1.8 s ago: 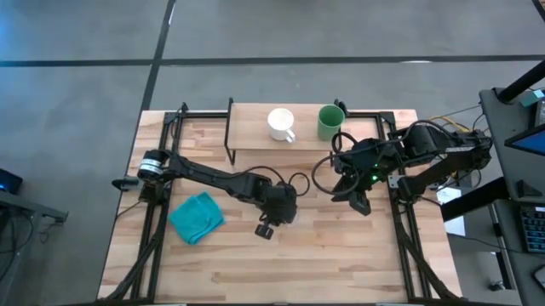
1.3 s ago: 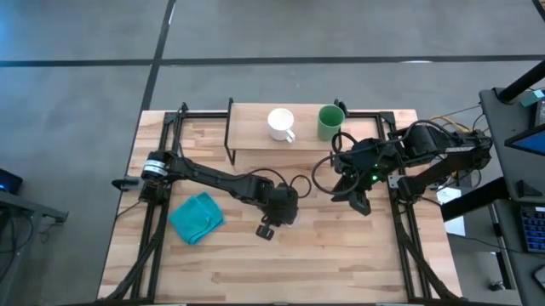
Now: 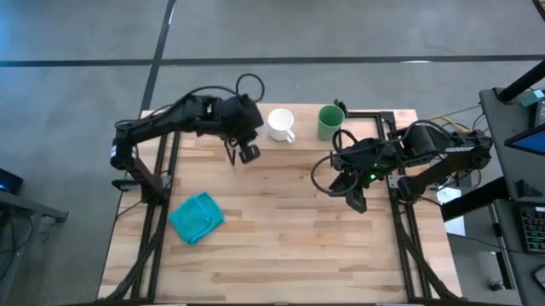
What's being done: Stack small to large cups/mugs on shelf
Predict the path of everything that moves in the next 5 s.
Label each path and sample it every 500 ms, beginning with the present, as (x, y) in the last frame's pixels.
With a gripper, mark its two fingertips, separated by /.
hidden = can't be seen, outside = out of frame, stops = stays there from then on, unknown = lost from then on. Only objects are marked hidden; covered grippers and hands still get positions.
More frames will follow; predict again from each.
clear glass mug: (250, 135) (250, 129) (252, 126) stops
robot's left gripper: (258, 134)/(258, 134) (253, 137)/(253, 137) (252, 137)/(252, 137) (258, 126)/(258, 126) (253, 124)/(253, 124) (257, 124)/(257, 124) (256, 124)/(256, 124) (256, 124)/(256, 124) (258, 122)/(258, 122) stops

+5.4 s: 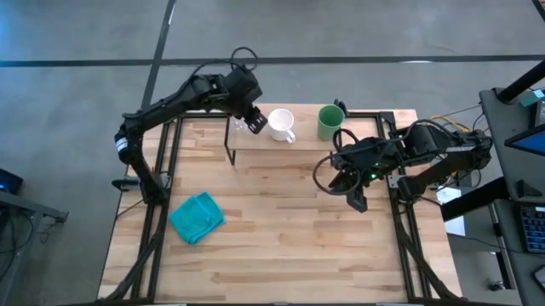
robot's left gripper: (257, 112)/(260, 115) (238, 106)/(241, 109) (217, 108)/(219, 112) (225, 122)/(226, 126) (217, 134)/(218, 139) (213, 149)/(213, 153) (210, 161)/(208, 165) (214, 165)/(212, 169) (217, 164)/(216, 167) (219, 164)/(219, 168) (220, 170)/(221, 174)
robot's right gripper: (329, 193)/(329, 187) (335, 181)/(336, 176) (378, 154)/(377, 148) (380, 159)/(379, 154) (367, 171)/(365, 167) (361, 176)/(359, 172) (356, 181)/(354, 177) (348, 185)/(346, 180) (343, 183)/(342, 180) stops

